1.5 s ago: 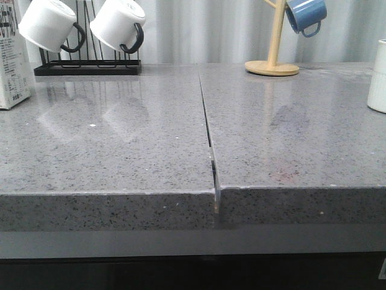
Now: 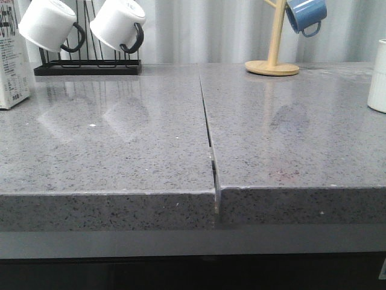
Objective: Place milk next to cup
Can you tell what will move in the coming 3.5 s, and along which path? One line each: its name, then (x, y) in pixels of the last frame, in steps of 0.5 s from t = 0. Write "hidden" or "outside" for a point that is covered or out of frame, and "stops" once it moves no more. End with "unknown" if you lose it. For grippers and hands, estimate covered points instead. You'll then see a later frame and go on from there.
white ceramic cup: (379, 79) (379, 79) (379, 79) (379, 79) (379, 79) (380, 78) (382, 78) (356, 57)

